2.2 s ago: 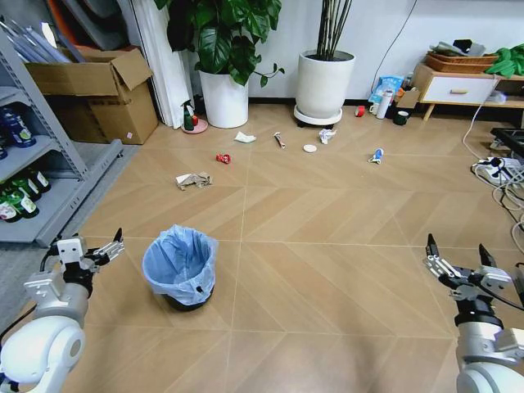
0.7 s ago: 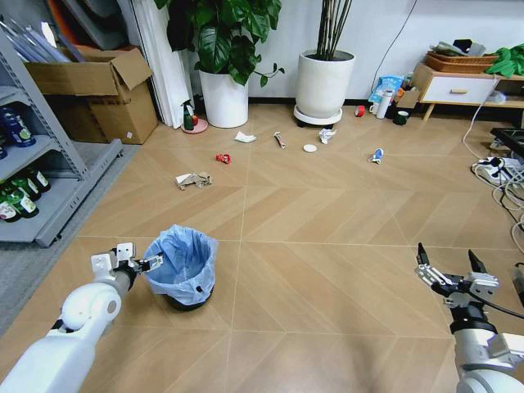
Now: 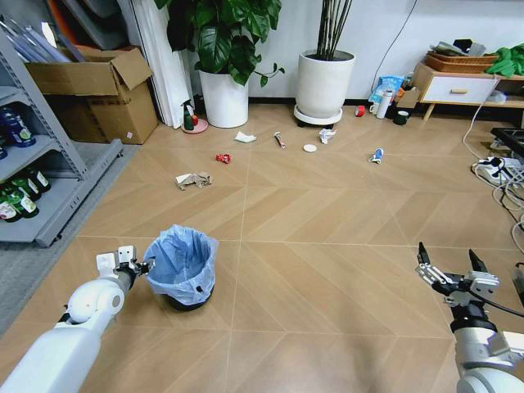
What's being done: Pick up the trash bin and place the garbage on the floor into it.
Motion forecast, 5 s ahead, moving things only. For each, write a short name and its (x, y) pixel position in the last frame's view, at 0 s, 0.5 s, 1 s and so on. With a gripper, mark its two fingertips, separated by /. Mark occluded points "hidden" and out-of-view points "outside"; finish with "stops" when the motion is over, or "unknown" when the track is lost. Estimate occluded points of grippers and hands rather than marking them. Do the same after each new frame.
trash bin with blue liner: (181, 267) (176, 268) (164, 251) (156, 238) (159, 247) stops
crumpled brown and white paper: (194, 181) (194, 181) (194, 181) (194, 181) (195, 182) (200, 188) (205, 194) (211, 204) (215, 215) (222, 231) (229, 248)
crushed red can: (223, 159) (223, 159) (223, 159) (223, 159) (224, 160) (230, 165) (235, 170) (241, 177) (246, 187) (253, 198) (261, 210)
white folded tissue: (245, 138) (245, 138) (245, 138) (245, 138) (246, 138) (251, 142) (257, 146) (262, 152) (267, 159) (275, 168) (283, 178)
robot's left gripper: (137, 261)/(153, 259) (144, 261)/(145, 261) (133, 252)/(133, 252) (117, 231)/(117, 231) (116, 235)/(116, 235) (119, 240)/(119, 240) (121, 237)/(121, 237) stops

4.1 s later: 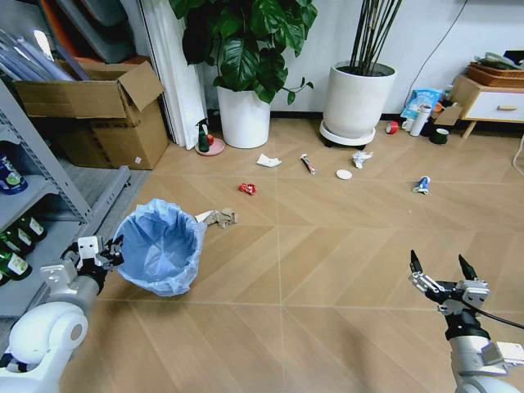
crumpled brown and white paper: (216, 219) (224, 236) (231, 253) (240, 271) (252, 293) (259, 313) stops
crushed red can: (247, 189) (255, 201) (264, 214) (273, 227) (286, 244) (293, 258) stops
white folded tissue: (269, 161) (277, 171) (285, 180) (294, 190) (306, 202) (313, 213) stops
robot's left gripper: (120, 238)/(120, 238) (124, 236)/(124, 236) (124, 238)/(124, 238) (124, 237)/(124, 237) (125, 237)/(125, 237) (125, 236)/(125, 236) (133, 240)/(133, 240) (129, 246)/(129, 246) (126, 244)/(126, 244) (125, 240)/(125, 240) (123, 237)/(123, 237)
robot's right gripper: (456, 256)/(415, 253) (464, 257)/(421, 254) (465, 255)/(422, 252) (465, 254)/(422, 251) (466, 253)/(423, 250) (466, 250)/(423, 248) (380, 259)/(354, 274) (310, 283)/(299, 306) (288, 300)/(281, 327) (268, 295)/(260, 321) (264, 297)/(256, 321)

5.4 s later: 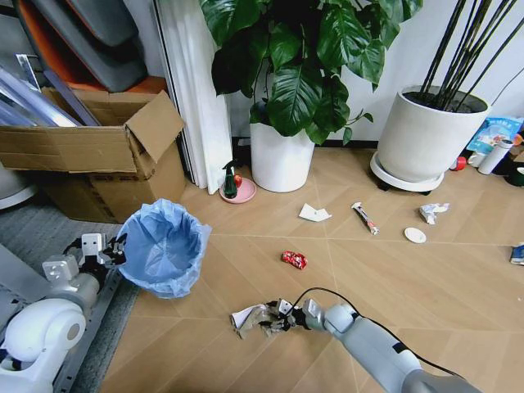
trash bin with blue liner: (163, 248) (164, 250) (165, 252) (186, 268) (201, 277) (202, 278) (202, 278) (201, 278) (200, 275) (199, 271) (201, 270)
crumpled brown and white paper: (257, 318) (258, 316) (260, 314) (278, 230) (244, 211) (221, 228) (204, 250) (206, 261) (203, 275) (200, 284) (203, 283)
robot's left gripper: (123, 237)/(123, 237) (124, 238)/(124, 238) (127, 239)/(127, 239) (155, 250)/(155, 250) (169, 256)/(169, 256) (170, 256)/(170, 256) (169, 255)/(169, 255) (167, 255)/(167, 255) (166, 256)/(166, 256) (165, 250)/(165, 250) (165, 251)/(165, 251)
robot's right gripper: (264, 305)/(258, 323) (264, 316)/(263, 319) (262, 307)/(262, 307) (287, 213)/(287, 213) (242, 194)/(242, 195) (194, 230)/(194, 230) (190, 233)/(198, 243) (193, 225)/(211, 252) (202, 213)/(215, 247) (304, 200)/(286, 219) (349, 240)/(327, 251)

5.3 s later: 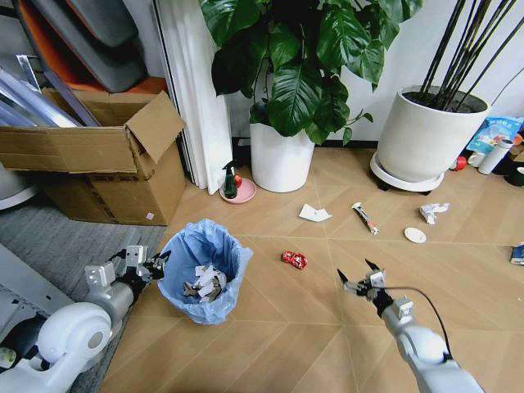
crushed red can: (294, 260) (294, 260) (295, 264) (296, 274) (297, 282) (297, 282) (297, 282) (297, 282) (296, 282) (298, 276) (305, 260)
white folded tissue: (314, 214) (314, 214) (315, 217) (316, 224) (318, 230) stops
robot's right gripper: (364, 264)/(341, 273) (378, 280)/(352, 285) (380, 278)/(354, 283) (378, 277)/(352, 283) (356, 277)/(334, 290) (325, 271)/(310, 287) (309, 266)/(296, 283) (306, 266)/(292, 283) (300, 273)/(289, 287) (297, 278)/(292, 284) (299, 275)/(297, 277)

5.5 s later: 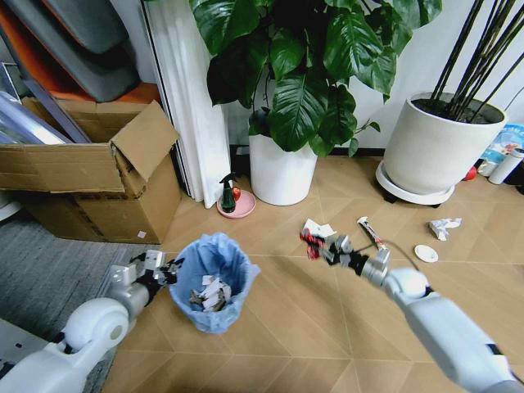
trash bin with blue liner: (213, 282) (239, 282) (239, 282) (230, 273) (217, 265) (210, 273) (209, 279) stops
crumpled brown and white paper: (210, 293) (237, 293) (240, 294) (232, 287) (221, 279) (215, 287) (213, 293) stops
crushed red can: (312, 244) (267, 229) (232, 279) (216, 290) (205, 283) (198, 291) (197, 298) stops
white folded tissue: (318, 230) (318, 230) (318, 230) (318, 230) (318, 230) (318, 230) (317, 234) (316, 247) (314, 269) (313, 290) (312, 296)
robot's left gripper: (182, 260)/(182, 260) (212, 254)/(212, 254) (209, 257)/(209, 257) (197, 253)/(198, 253) (184, 245)/(184, 245) (172, 259)/(172, 259) (175, 264)/(175, 264) (177, 264)/(177, 264) (178, 263)/(178, 263) stops
robot's right gripper: (308, 238)/(306, 240) (274, 213)/(273, 216) (237, 240)/(233, 250) (258, 213)/(245, 233) (365, 217)/(340, 225) (422, 261)/(391, 259) (415, 274)/(385, 272) (413, 275)/(384, 273) (413, 274)/(384, 273) (411, 273)/(382, 273) (374, 286)/(354, 304)

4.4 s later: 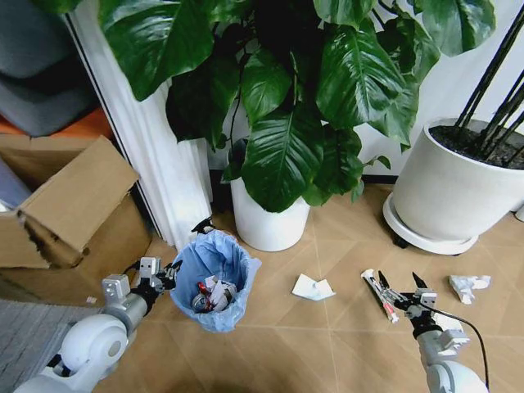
trash bin with blue liner: (214, 281) (213, 281) (213, 279) (213, 280) (211, 276) (210, 273) (210, 274) (213, 279) (232, 283) (254, 287) (263, 291)
crumpled brown and white paper: (218, 294) (217, 294) (216, 292) (217, 293) (215, 289) (214, 286) (214, 287) (215, 292) (232, 296) (252, 300) (261, 303)
crushed red can: (201, 298) (201, 298) (199, 296) (200, 296) (198, 293) (197, 290) (196, 291) (197, 294) (215, 297) (236, 299) (245, 302)
white folded tissue: (313, 288) (312, 296) (312, 296) (312, 296) (312, 296) (313, 295) (320, 290) (330, 270) (320, 248) (295, 245) (269, 259)
robot's left gripper: (179, 263)/(180, 263) (179, 263)/(179, 263) (180, 260)/(180, 260) (180, 261)/(180, 261) (178, 258)/(178, 258) (177, 255)/(177, 255) (177, 255)/(177, 255) (179, 257)/(179, 257) (202, 258)/(202, 258) (225, 259)/(225, 259) (236, 260)/(236, 260)
robot's right gripper: (412, 273)/(383, 272) (381, 279)/(357, 291) (357, 292)/(346, 317) (326, 287)/(318, 311) (321, 291)/(314, 308) (320, 301)/(317, 307) (320, 302)/(320, 302) (332, 279)/(332, 279) (322, 249)/(322, 249) (301, 250)/(301, 250) (271, 272)/(271, 273)

